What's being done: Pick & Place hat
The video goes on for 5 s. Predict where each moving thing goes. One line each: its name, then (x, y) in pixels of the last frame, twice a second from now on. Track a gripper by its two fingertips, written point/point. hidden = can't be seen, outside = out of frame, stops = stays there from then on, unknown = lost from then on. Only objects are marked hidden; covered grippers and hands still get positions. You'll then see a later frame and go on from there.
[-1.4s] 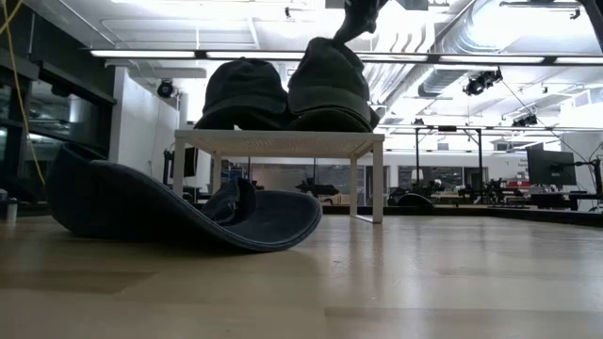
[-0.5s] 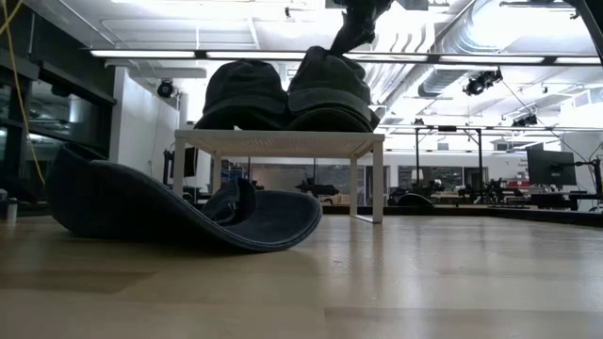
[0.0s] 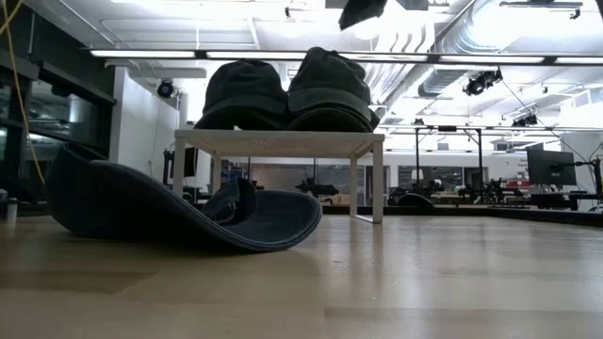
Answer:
navy blue cap: (173, 202) (173, 202) (173, 202) (173, 202) (173, 202) (173, 202) (166, 191) hidden hidden hidden hidden
robot's left gripper: outside (258, 12)/(267, 0) (174, 55)/(173, 37) (111, 95)/(87, 76) (76, 157)/(39, 165) (101, 183)/(79, 190) (70, 170)/(69, 170) outside outside outside outside
robot's right gripper: (338, 24)/(339, 29) outside outside outside outside outside outside outside outside outside outside

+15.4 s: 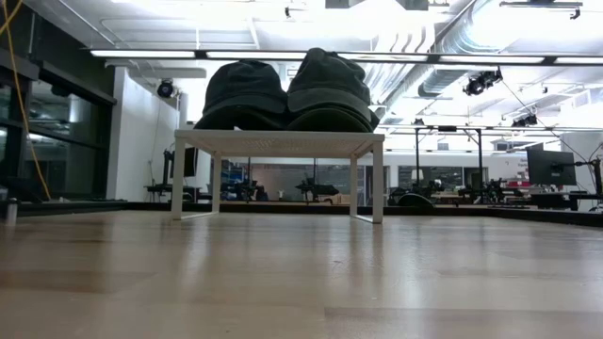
navy blue cap: hidden hidden (249, 8) (250, 18) (236, 22) (244, 41) (245, 52) (245, 63) (246, 74) stops
robot's left gripper: outside outside outside outside outside outside (249, 10)/(249, 8) (261, 36)/(261, 35) (269, 58)/(269, 57) (263, 50)/(268, 46) (241, 10)/(253, 10)

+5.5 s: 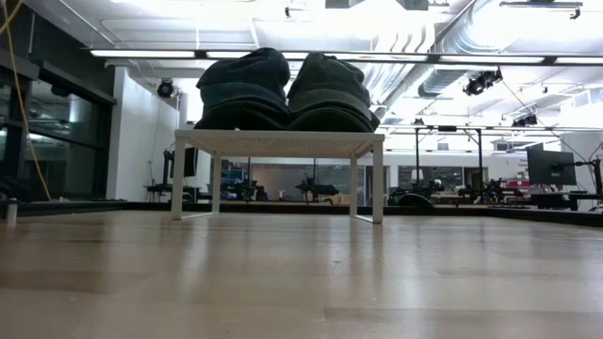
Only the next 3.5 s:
robot's left gripper: outside outside (133, 30)/(133, 4) (139, 54)/(131, 23) (143, 62)/(139, 33) (152, 91)/(151, 64) (154, 104)/(152, 79) (154, 105)/(152, 80)
robot's right gripper: outside outside (427, 12)/(432, 32) (429, 52)/(426, 72) (447, 83)/(443, 100) (454, 85)/(450, 102) stops

